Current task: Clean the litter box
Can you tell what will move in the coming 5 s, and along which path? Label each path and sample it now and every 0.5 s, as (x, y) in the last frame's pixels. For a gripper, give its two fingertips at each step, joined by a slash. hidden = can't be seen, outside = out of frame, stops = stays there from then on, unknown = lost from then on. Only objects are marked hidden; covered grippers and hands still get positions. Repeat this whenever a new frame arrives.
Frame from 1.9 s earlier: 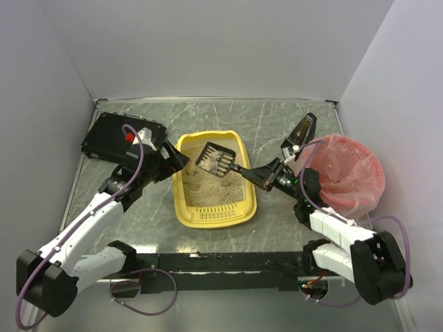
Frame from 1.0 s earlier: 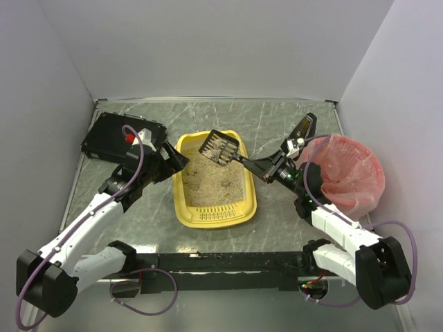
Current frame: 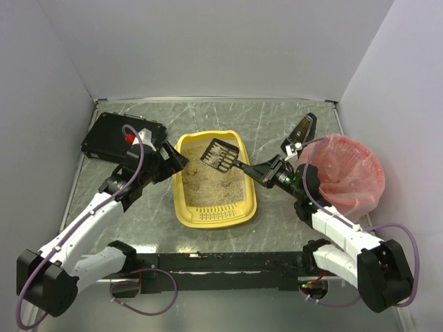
black slotted litter scoop: (226, 158) (225, 158) (239, 138) (280, 134) (295, 144) (322, 146) (350, 164) (341, 181) (337, 188) (326, 176) (306, 168)
red bin with pink liner: (338, 177) (338, 177) (337, 180) (336, 181) (336, 181) (336, 181) (336, 181) (336, 181) (335, 182) (335, 183) (321, 180)
large beige litter clump: (216, 154) (215, 153) (228, 133) (269, 129) (286, 137) (313, 139) (345, 160) (332, 178) hidden hidden hidden
robot's right gripper: (244, 168)/(245, 169) (243, 166)/(244, 167) (259, 149)/(259, 151) (300, 148)/(300, 150) (310, 159)/(311, 161) (332, 158)/(332, 161) (353, 174)/(354, 177) (348, 189)/(349, 193) (339, 189)/(341, 192) (324, 179)/(327, 181) (304, 172)/(307, 173)

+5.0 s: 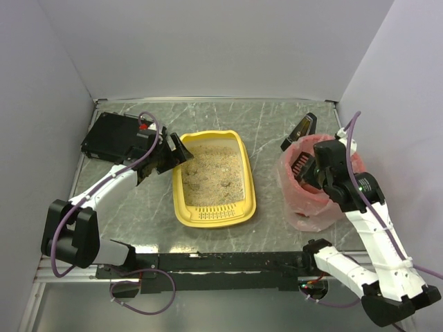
black slotted litter scoop: (306, 168) (307, 171) (318, 165) (308, 159) (253, 140) (220, 162) (216, 169) (208, 170) (204, 169) (203, 169) (210, 163)
red bin with pink liner: (321, 181) (309, 175) (306, 174) (306, 174) (306, 174) (307, 174) stops
small beige litter clump: (192, 172) (192, 172) (192, 172) (192, 172) (192, 172) (192, 172) (192, 172) (192, 172) (192, 172) (190, 171) (196, 162)
robot's left gripper: (175, 165)/(192, 156) (174, 165)/(192, 156) (172, 164)/(190, 155) (172, 164)/(190, 155) (171, 167)/(189, 158) (171, 170)/(189, 161) (170, 173)/(188, 163) (172, 177)/(190, 167) stops
robot's right gripper: (306, 172)/(309, 174) (302, 172)/(305, 174) (317, 174)/(321, 175) (323, 170)/(327, 170) (262, 147)/(265, 147) (229, 161)/(232, 161) (221, 167)/(224, 168) (215, 168)/(217, 169) (211, 169)/(213, 170) (214, 170)/(216, 171) (221, 164)/(223, 164)

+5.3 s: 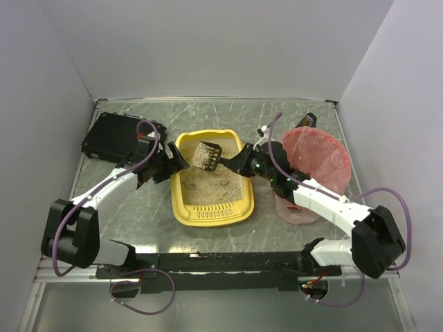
black slotted litter scoop: (213, 158) (218, 160) (223, 160) (225, 158) (222, 156) (225, 156) (229, 150) (228, 151) (225, 153) (226, 150) (228, 147)
small beige litter clump: (199, 156) (204, 159) (209, 162) (211, 160) (209, 159) (210, 159) (215, 151) (213, 152) (211, 154) (211, 150) (214, 146)
robot's left gripper: (170, 176)/(188, 166) (168, 174)/(187, 164) (166, 173)/(184, 162) (166, 173)/(184, 162) (165, 170)/(183, 160) stops
robot's right gripper: (226, 163)/(228, 163) (235, 161)/(237, 162) (241, 167)/(242, 169) (242, 165)/(243, 166) (238, 167)/(239, 168) (243, 163)/(244, 165) (249, 156)/(250, 158) (247, 162)/(247, 164) (245, 162)/(245, 163) (242, 156)/(242, 158) (249, 153)/(250, 154)

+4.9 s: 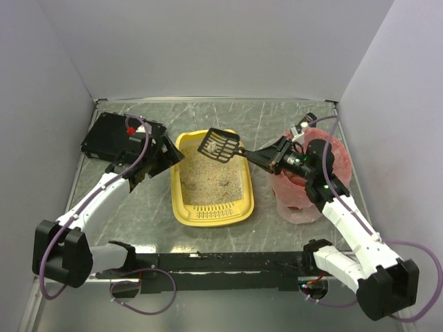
black slotted litter scoop: (227, 148) (251, 142) (291, 140) (311, 148) (322, 167) (336, 164) (283, 137) (248, 148) (228, 160) (225, 166) (225, 169)
small beige litter clump: (212, 147) (238, 141) (279, 138) (299, 146) (306, 167) (296, 174) (296, 174) hidden hidden hidden hidden
robot's left gripper: (165, 167)/(183, 156) (166, 166)/(184, 156) (166, 164)/(184, 153) (166, 165)/(184, 154) (166, 164)/(184, 154) (167, 164)/(185, 154) (170, 170)/(188, 161) (168, 173)/(186, 163) (169, 176)/(187, 166) (170, 180)/(188, 170) (170, 180)/(188, 171)
robot's right gripper: (247, 154)/(248, 156) (264, 148)/(264, 150) (303, 154)/(303, 156) (327, 156)/(328, 158) (332, 175)/(334, 177) (339, 170)/(342, 172) (306, 149)/(309, 149) (249, 151)/(252, 150) (228, 156)/(231, 154) (222, 167)/(225, 165) (222, 170)/(224, 168)

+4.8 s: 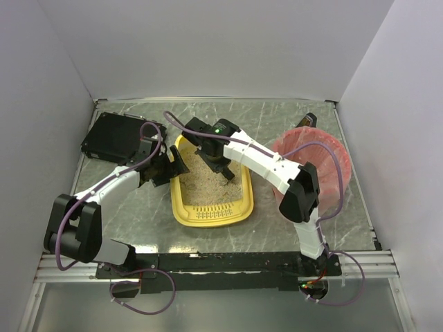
black slotted litter scoop: (224, 169) (226, 168) (225, 175) (220, 184) (205, 189) (197, 187) (198, 178) (199, 169) (206, 164) (215, 163) (215, 156)
small beige litter clump: (224, 183) (224, 183) (219, 186) (211, 191) (192, 196) (184, 192) (185, 181) (186, 170) (193, 165) (201, 164) (198, 157)
robot's left gripper: (170, 180)/(188, 171) (170, 180)/(189, 171) (170, 181)/(188, 171) (170, 180)/(189, 171) (173, 184)/(191, 174) (170, 183)/(189, 173) (169, 183)/(188, 173) (168, 183)/(187, 172) (167, 180)/(187, 170) (166, 174)/(185, 164) (160, 172)/(179, 161)
robot's right gripper: (222, 170)/(224, 168) (226, 167)/(228, 166) (226, 173)/(228, 171) (225, 178)/(228, 178) (211, 184)/(214, 184) (205, 182)/(207, 182) (207, 171)/(209, 172) (212, 165)/(214, 166) (222, 162)/(223, 163) (232, 163)/(233, 164) (236, 159)/(237, 160)

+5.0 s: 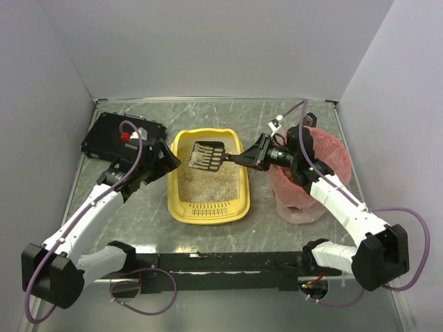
black slotted litter scoop: (215, 156) (224, 149) (225, 147) (233, 150) (293, 137) (324, 146) (322, 161) (338, 147) (253, 144) (217, 151) (213, 167)
small beige litter clump: (198, 157) (209, 151) (210, 151) (219, 154) (277, 135) (309, 142) (298, 168) (298, 171) (298, 171) (298, 171) hidden
robot's left gripper: (160, 172)/(180, 161) (159, 173)/(178, 161) (160, 175)/(179, 163) (162, 175)/(180, 164) (163, 176)/(182, 165) (163, 176)/(182, 165) (163, 176)/(182, 165) (163, 178)/(182, 167) (163, 182)/(182, 171) (164, 189)/(184, 179) (165, 190)/(185, 180)
robot's right gripper: (235, 159)/(236, 160) (245, 154)/(246, 155) (245, 151)/(247, 152) (254, 153)/(255, 154) (309, 149)/(310, 151) (332, 158)/(333, 160) (321, 167)/(324, 170) (342, 159)/(345, 161) (263, 145)/(266, 145) (223, 149)/(225, 149) (219, 163)/(222, 163)

